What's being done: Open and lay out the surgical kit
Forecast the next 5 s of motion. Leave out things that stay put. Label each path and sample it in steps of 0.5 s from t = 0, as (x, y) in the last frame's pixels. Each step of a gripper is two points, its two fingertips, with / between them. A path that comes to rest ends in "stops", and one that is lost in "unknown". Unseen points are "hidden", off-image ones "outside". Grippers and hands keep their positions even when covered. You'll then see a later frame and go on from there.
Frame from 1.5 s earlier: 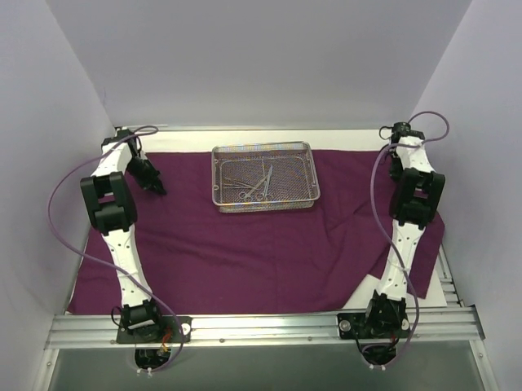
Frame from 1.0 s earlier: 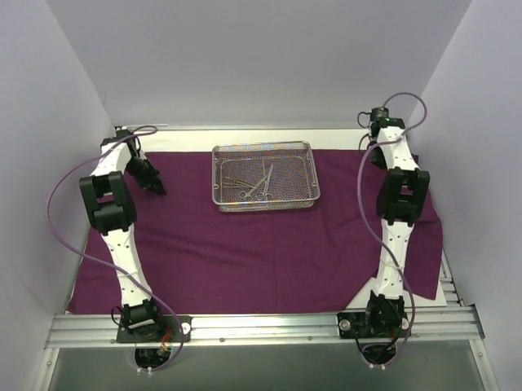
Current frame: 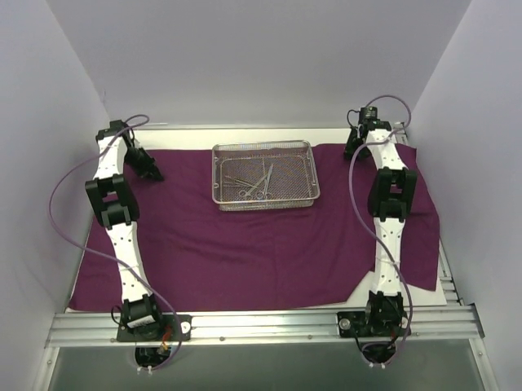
left gripper: (161, 181)/(164, 179) (158, 177)/(163, 172) (156, 173)/(162, 165) (168, 173)/(176, 166) (170, 176)/(177, 169) (167, 175)/(175, 168) (166, 175)/(173, 166) (164, 176)/(171, 167) (163, 175)/(170, 167) (160, 174)/(167, 165) (159, 180)/(166, 172)
right gripper: (345, 158)/(348, 160) (354, 159)/(357, 161) (363, 160)/(367, 163) (393, 205)/(396, 207) (399, 231)/(402, 233) (403, 239)/(406, 240) (408, 237)/(411, 239) (402, 242)/(405, 244) (397, 241)/(400, 243) (403, 227)/(407, 229) (403, 229)/(408, 232)

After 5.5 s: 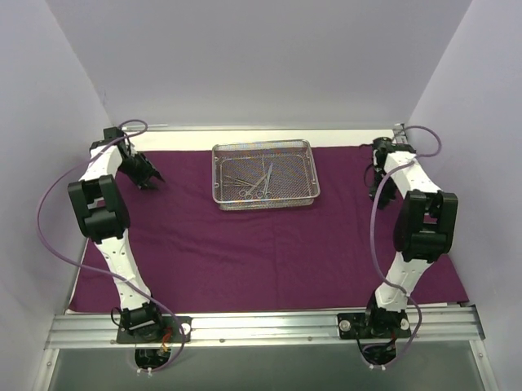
left gripper: (157, 189)/(165, 182) (166, 186)/(178, 178) (164, 180)/(184, 173) (162, 175)/(190, 168) (163, 185)/(192, 178) (164, 195)/(194, 188) (165, 196)/(195, 190) (166, 196)/(196, 189) (168, 195)/(197, 190) (171, 194)/(200, 188) (178, 192)/(204, 186)
right gripper: (371, 198)/(382, 209) (324, 161)/(346, 168) (296, 156)/(318, 161) (267, 151)/(291, 153) (263, 164)/(282, 166) (260, 177)/(273, 179) (262, 180)/(269, 182) (261, 182)/(268, 184) (263, 182)/(268, 184) (263, 181)/(268, 182) (266, 178)/(272, 179)

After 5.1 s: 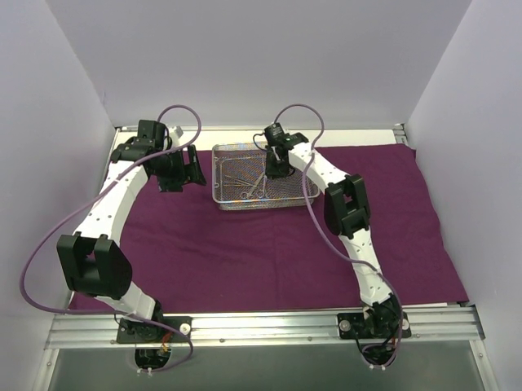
left gripper: (179, 191)/(206, 185) (181, 192)/(207, 185) (183, 193)/(207, 186) (184, 193)/(209, 185) (187, 191)/(211, 184) (188, 193)/(212, 185) (189, 197)/(213, 189) (191, 199)/(214, 191) (192, 200)/(215, 192) (199, 198)/(221, 189) (216, 186)/(233, 177)
right gripper: (267, 177)/(273, 178) (263, 178)/(270, 180) (258, 180)/(265, 183) (260, 177)/(266, 180) (267, 169)/(273, 171) (255, 172)/(266, 173) (253, 172)/(265, 173) (254, 172)/(265, 174) (258, 173)/(265, 175) (261, 172)/(266, 173) (264, 166)/(268, 166)

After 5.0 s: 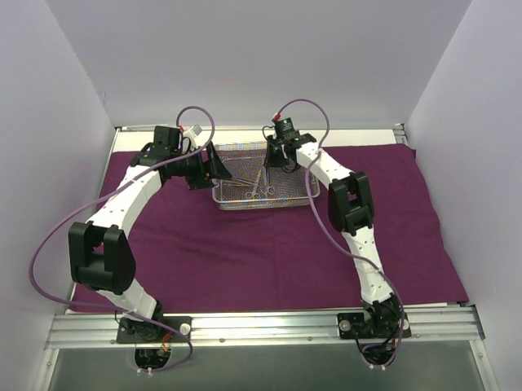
steel surgical scissors: (256, 184) (257, 180) (257, 180) (257, 180) (257, 180) (260, 177) (268, 167) (249, 148) (238, 156) (227, 161) (224, 160)
steel ring-handled forceps: (268, 178) (259, 179) (259, 179) (259, 179) (259, 180) (258, 183) stops
left gripper: (214, 187)/(232, 177) (230, 183)/(246, 175) (228, 172)/(246, 165) (221, 172)/(239, 165) (217, 175)/(234, 168) (215, 177)/(232, 170) (219, 181)/(236, 173) (229, 173)/(239, 168) (232, 174)/(238, 170) (228, 171)/(232, 167) (226, 172)/(230, 168)
right gripper: (264, 166)/(268, 167) (256, 157)/(262, 160) (253, 165)/(263, 167) (252, 178)/(262, 180) (252, 178)/(260, 181) (256, 178)/(261, 180) (265, 169)/(268, 171) (246, 144)/(248, 148) (236, 154)/(238, 157) (226, 160)/(228, 164) (224, 158)/(226, 161)

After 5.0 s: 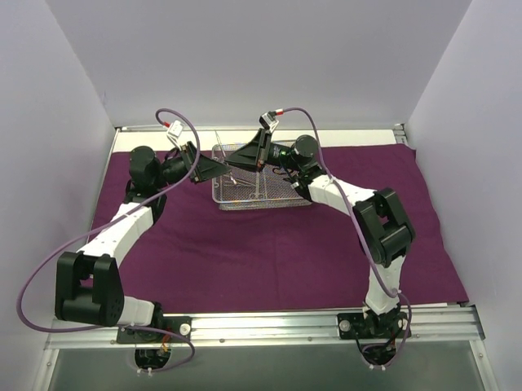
steel surgical scissors: (224, 160) (221, 161) (220, 162) (214, 170) (197, 189) (177, 208) (174, 212) (173, 214) (174, 219) stops
left gripper: (226, 172)/(230, 168) (227, 170)/(230, 167) (226, 173)/(229, 170) (219, 179)/(221, 177) (198, 195)/(201, 193) (176, 214)/(180, 213) (172, 218)/(175, 218) (170, 220)/(173, 220) (172, 225)/(175, 225) (166, 225)/(180, 226) (160, 221)/(182, 223)
right gripper: (224, 158)/(226, 161) (220, 159)/(222, 163) (219, 159)/(222, 165) (228, 157)/(234, 165) (245, 160)/(256, 166) (251, 170)/(264, 175) (252, 175)/(265, 178) (254, 181)/(268, 184) stops

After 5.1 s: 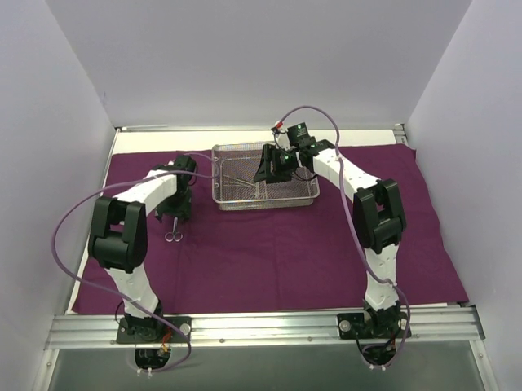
left gripper: (159, 221)/(182, 222) (145, 229)/(149, 229) (135, 237)/(139, 237) (136, 235)/(140, 235) (144, 229)/(149, 228) (151, 223)/(157, 222) (159, 217)/(166, 215) (166, 211)/(174, 208) (174, 205)/(183, 202) (182, 199)/(192, 195) (189, 193)/(200, 188)

